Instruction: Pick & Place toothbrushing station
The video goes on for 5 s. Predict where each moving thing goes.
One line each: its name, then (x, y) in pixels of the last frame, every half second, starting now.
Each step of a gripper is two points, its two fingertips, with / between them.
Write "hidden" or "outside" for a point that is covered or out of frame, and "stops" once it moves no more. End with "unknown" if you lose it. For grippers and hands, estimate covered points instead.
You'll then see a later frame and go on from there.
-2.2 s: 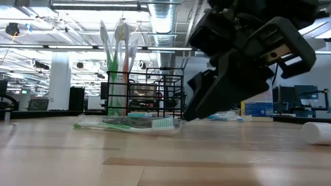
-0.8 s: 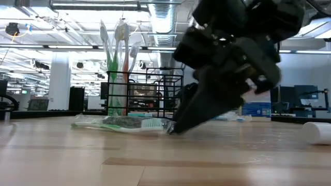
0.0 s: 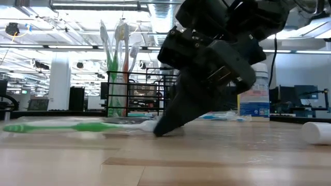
green and white wrapped toothbrush: (84, 127) (124, 83) (160, 53) (184, 45) (201, 49) (205, 56) (189, 56) (189, 55) (188, 57) (187, 58) (186, 64)
robot's right gripper: (169, 138)/(168, 138) (187, 85)/(187, 86) (212, 49)/(212, 49) (227, 32)/(227, 32) (241, 33)/(240, 33) (242, 36)/(242, 36) (222, 30)/(222, 30) (221, 31)/(221, 31) (217, 33)/(217, 33) (214, 29)/(214, 29) (212, 40)/(211, 40)

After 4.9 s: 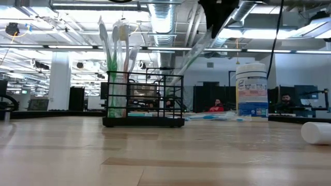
green and white wrapped toothbrush: (187, 64) (185, 66) (183, 69) (177, 75) (165, 85) stops
robot's right gripper: (212, 39)/(211, 38) (209, 44)/(208, 43) (208, 44)/(205, 43) (210, 44)/(203, 42) (213, 42)/(201, 38) (226, 18)/(220, 21) (220, 30)/(215, 34) (210, 44)/(206, 47) (205, 51)/(201, 54) (199, 58)/(195, 61) (197, 60)/(197, 60)

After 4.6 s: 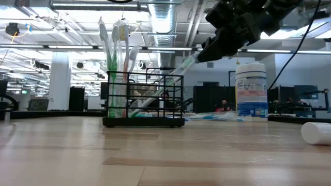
green and white wrapped toothbrush: (163, 86) (165, 84) (173, 74) (176, 66) (174, 65) (172, 68) (170, 72) (169, 74) (175, 73) (179, 73) (179, 73)
robot's right gripper: (198, 59)/(195, 61) (197, 60)/(197, 60) (198, 39)/(198, 39) (192, 27)/(192, 27) (186, 26)/(186, 26) (174, 40)/(174, 40) (173, 33)/(172, 33) (177, 24)/(173, 28) (193, 26)/(190, 29) (201, 53)/(200, 55) (210, 71)/(210, 72)

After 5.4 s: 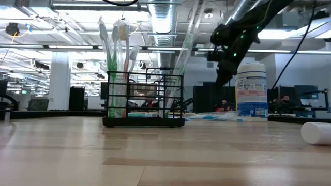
blue and white wrapped toothbrush: (208, 117) (208, 117) (208, 117) (209, 118) (211, 117) (207, 109) (203, 96) (198, 77) (194, 46) (193, 25) (192, 11)
robot's right gripper: (214, 92)/(214, 92) (216, 109)/(217, 108) (222, 115)/(221, 114) (225, 121)/(224, 121) (230, 120)/(230, 120) (223, 110)/(223, 110) (218, 95)/(218, 95) (212, 77)/(212, 77) (210, 45)/(210, 45) (209, 26)/(209, 26) (209, 13)/(209, 13)

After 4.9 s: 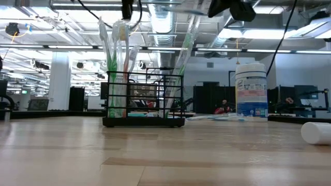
blue and white wrapped toothbrush: (192, 11) (191, 8) (191, 4) (190, 1) hidden hidden hidden (179, 2) (181, 4) (184, 9) (182, 10)
robot's left gripper: outside (165, 9)/outside (179, 0)/outside outside outside outside outside outside outside (185, 1)/(185, 1) outside
robot's right gripper: (209, 15)/(209, 15) (210, 5)/(210, 5) outside outside outside outside outside outside outside outside (206, 0)/outside

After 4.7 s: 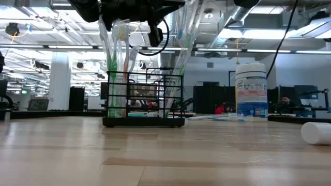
blue and white wrapped toothbrush: (185, 10) (180, 10) (175, 26) (169, 45) (167, 50) (165, 56) (163, 69) (162, 76) (163, 68) (164, 55) (164, 49)
robot's left gripper: (184, 3)/(184, 3) outside (176, 12)/(176, 12) (169, 33)/(169, 33) (164, 33)/(164, 33) (164, 39)/(164, 39) (161, 47)/(161, 47) (161, 58)/(161, 58) (162, 50)/(162, 50) (162, 38)/(162, 38) (163, 37)/(163, 37)
robot's right gripper: outside (213, 8)/outside (230, 19)/(228, 10) stops

